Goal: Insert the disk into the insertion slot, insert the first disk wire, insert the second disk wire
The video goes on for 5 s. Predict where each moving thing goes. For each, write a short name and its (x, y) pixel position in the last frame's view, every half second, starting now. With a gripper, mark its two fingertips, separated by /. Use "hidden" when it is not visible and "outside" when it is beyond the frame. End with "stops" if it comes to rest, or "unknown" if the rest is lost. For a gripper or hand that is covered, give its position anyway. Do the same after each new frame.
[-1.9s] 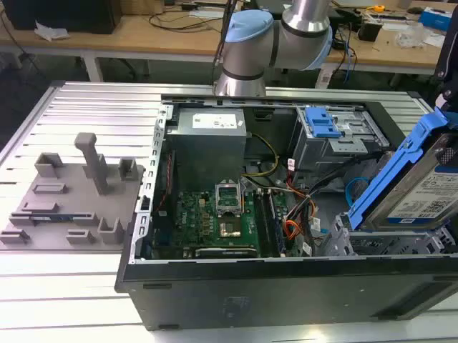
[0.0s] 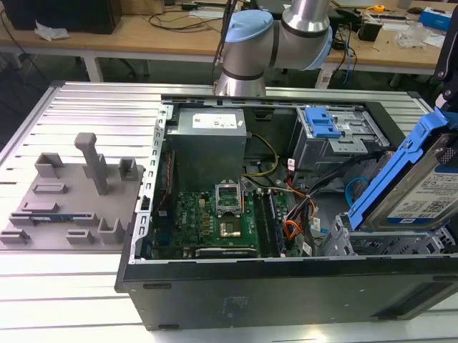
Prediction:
hard drive in blue caddy: (432, 177) (435, 176) (439, 175) (439, 174) (437, 174) (433, 169) (428, 166) (425, 164) (422, 164) stops
gripper: (436, 141)/(454, 162) (436, 140)/(455, 162) (439, 138)/(457, 160) (437, 140)/(454, 161) (434, 140)/(451, 161) (430, 136)/(447, 156) (425, 131)/(440, 150) (423, 132)/(437, 151) (418, 131)/(431, 150) stops

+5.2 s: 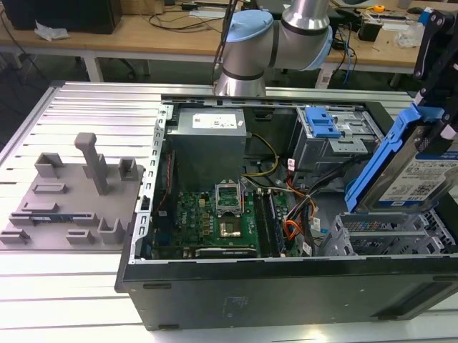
hard drive in blue caddy: (419, 164) (419, 165) (419, 166) (419, 167) (419, 167) (418, 168) (418, 171) (417, 173) (417, 174) (416, 177) (416, 179)
gripper: (416, 132)/(430, 151) (416, 134)/(429, 152) (415, 134)/(429, 153) (415, 135)/(429, 154) (415, 136)/(429, 155) (415, 137)/(429, 156) (414, 140)/(428, 159) (414, 142)/(427, 161) (413, 144)/(427, 163) (414, 147)/(427, 166) (414, 149)/(427, 168)

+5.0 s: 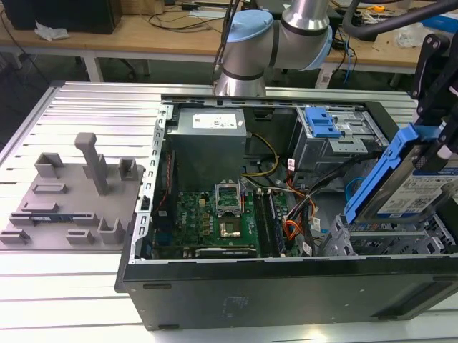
hard drive in blue caddy: (416, 179) (415, 181) (413, 185) (409, 191) (401, 201) (375, 232) (365, 245) stops
gripper: (414, 149)/(427, 168) (413, 151)/(426, 170) (410, 155)/(423, 174) (406, 161)/(418, 180) (401, 168)/(412, 187) (394, 175)/(406, 197) (390, 169)/(410, 204) stops

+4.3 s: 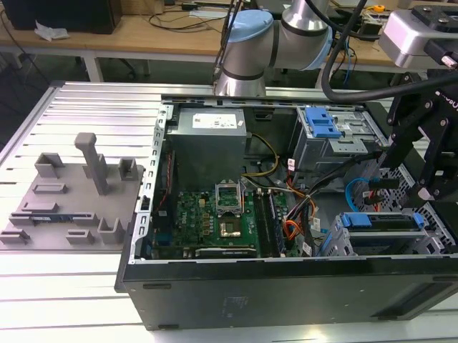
gripper: (390, 168)/(410, 204) (390, 168)/(410, 204) (390, 168)/(410, 204) (386, 164)/(408, 197) (380, 153)/(401, 182) (387, 146)/(409, 172) (394, 150)/(418, 174) (397, 155)/(421, 179) (396, 158)/(416, 182) (396, 160)/(417, 182) (392, 158)/(413, 176)

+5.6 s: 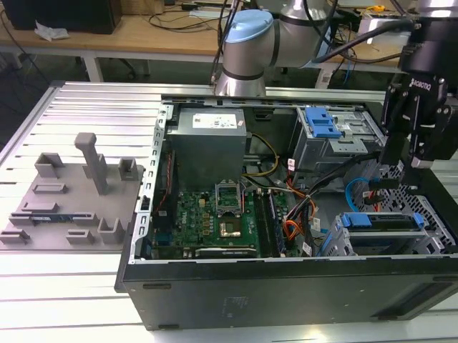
gripper: (389, 165)/(409, 183) (390, 167)/(411, 185) (387, 163)/(408, 180) (386, 168)/(404, 183) (387, 175)/(399, 185) (386, 178)/(397, 188) (384, 176)/(395, 186) (386, 178)/(398, 187) (385, 177)/(396, 186) (384, 178)/(395, 186) (384, 178)/(393, 184)

